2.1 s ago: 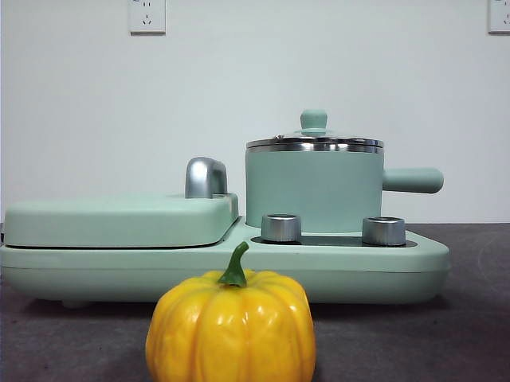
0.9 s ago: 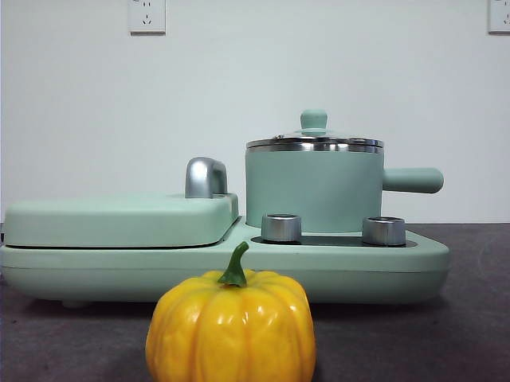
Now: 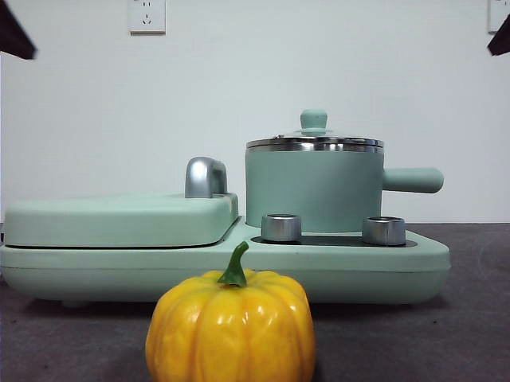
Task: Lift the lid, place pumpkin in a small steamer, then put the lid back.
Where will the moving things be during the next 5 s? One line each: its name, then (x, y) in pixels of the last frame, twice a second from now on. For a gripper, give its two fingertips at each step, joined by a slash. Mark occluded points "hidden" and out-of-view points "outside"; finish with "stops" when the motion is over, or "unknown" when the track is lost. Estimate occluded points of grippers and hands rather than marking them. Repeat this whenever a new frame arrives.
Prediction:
left gripper: (30, 56)/(34, 52) (88, 81)/(98, 74) (112, 67)/(132, 54) (151, 54)/(172, 39) (216, 58)/(240, 44) (263, 89)/(287, 79) (294, 111)/(319, 104) (305, 120)/(330, 114) (305, 123)/(331, 118) (308, 123)/(330, 119) (306, 117)/(329, 112)
right gripper: (489, 49)/(493, 53) (439, 64)/(448, 70) (400, 50)/(430, 63) (392, 24)/(425, 41) (391, 13)/(426, 33) (393, 14)/(427, 34) stops

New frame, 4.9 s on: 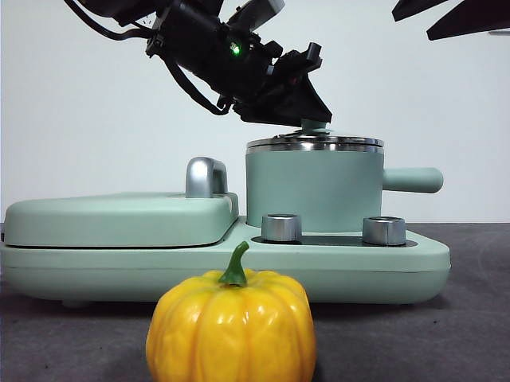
glass lid with green knob: (315, 135) (305, 89) (242, 70) (176, 52) (123, 49) (120, 45) stops
yellow-orange pumpkin: (231, 328) (231, 328) (231, 328) (231, 328) (231, 328) (231, 328) (231, 328) (232, 328) (253, 319) (302, 255) (365, 108)
left gripper: (308, 123)/(330, 119) (295, 74)/(318, 66) (238, 54)/(261, 48) (178, 35)/(200, 31) (128, 31)/(150, 27) (125, 25)/(147, 21) stops
right gripper: (394, 17)/(429, 36) (394, 17)/(429, 36) (394, 32)/(428, 54) (362, 28)/(387, 54) (315, 48)/(330, 71) (263, 165)/(277, 166) (231, 260)/(248, 247) (215, 328)/(234, 308) (231, 327)/(263, 309) (275, 237)/(334, 226) (328, 83)/(414, 86)

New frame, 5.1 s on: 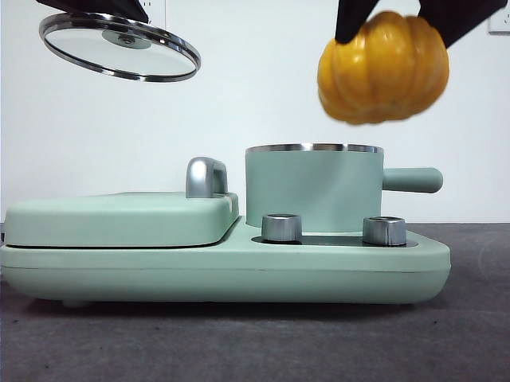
glass lid with green knob: (121, 44) (121, 44) (121, 44) (121, 44) (121, 44) (121, 44) (121, 44) (121, 44) (130, 48) (168, 61) (249, 57)
yellow-orange pumpkin: (383, 66) (360, 51) (320, 91) (306, 132) hidden hidden hidden hidden hidden hidden hidden
left gripper: (126, 24)/(147, 20) (126, 24)/(147, 20) (126, 24)/(147, 20) (126, 24)/(147, 20) (126, 24)/(147, 20) (126, 24)/(147, 20) (126, 24)/(147, 20) (126, 24)/(147, 20) (134, 28)/(156, 24) (170, 41)/(192, 37) (242, 37)/(265, 32)
right gripper: (343, 39)/(437, 46) (327, 30)/(404, 37) (292, 78)/(352, 77) (280, 127)/(333, 122) (280, 179)/(330, 176) (276, 189)/(328, 186) (278, 165)/(333, 166) (306, 130)/(361, 136) (390, 143)/(453, 146) (431, 113)/(491, 119) (453, 89)/(508, 95)

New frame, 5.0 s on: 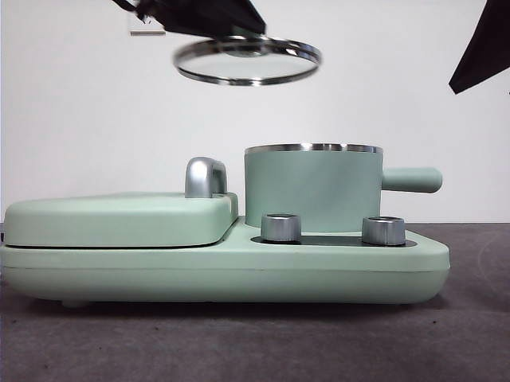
glass lid with green knob: (248, 55) (288, 83) (306, 97) (309, 113) (309, 127) (314, 130) (315, 130) (314, 132) stops
left gripper: (241, 35)/(264, 29) (279, 67)/(303, 59) (296, 83)/(320, 75) (300, 99)/(323, 93) (301, 113)/(325, 109) (307, 117)/(330, 112) (308, 117)/(331, 112) (307, 120)/(330, 114) (306, 121)/(329, 116) (307, 123)/(330, 118) (276, 106)/(302, 96)

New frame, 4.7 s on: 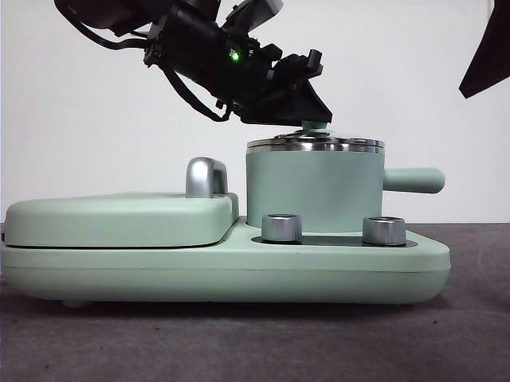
left gripper: (308, 123)/(331, 119) (262, 98)/(290, 86) (202, 82)/(234, 64) (132, 83)/(166, 63) (64, 88)/(102, 66) (27, 98)/(68, 74) (9, 103)/(43, 81) (30, 88)/(36, 82) (30, 88)/(36, 82) outside outside
right gripper: (462, 93)/(508, 100) (462, 93)/(508, 100) (460, 92)/(508, 99) (434, 95)/(493, 105) (420, 99)/(479, 108) (414, 97)/(472, 109) (415, 95)/(462, 106) (434, 95)/(441, 98) stops

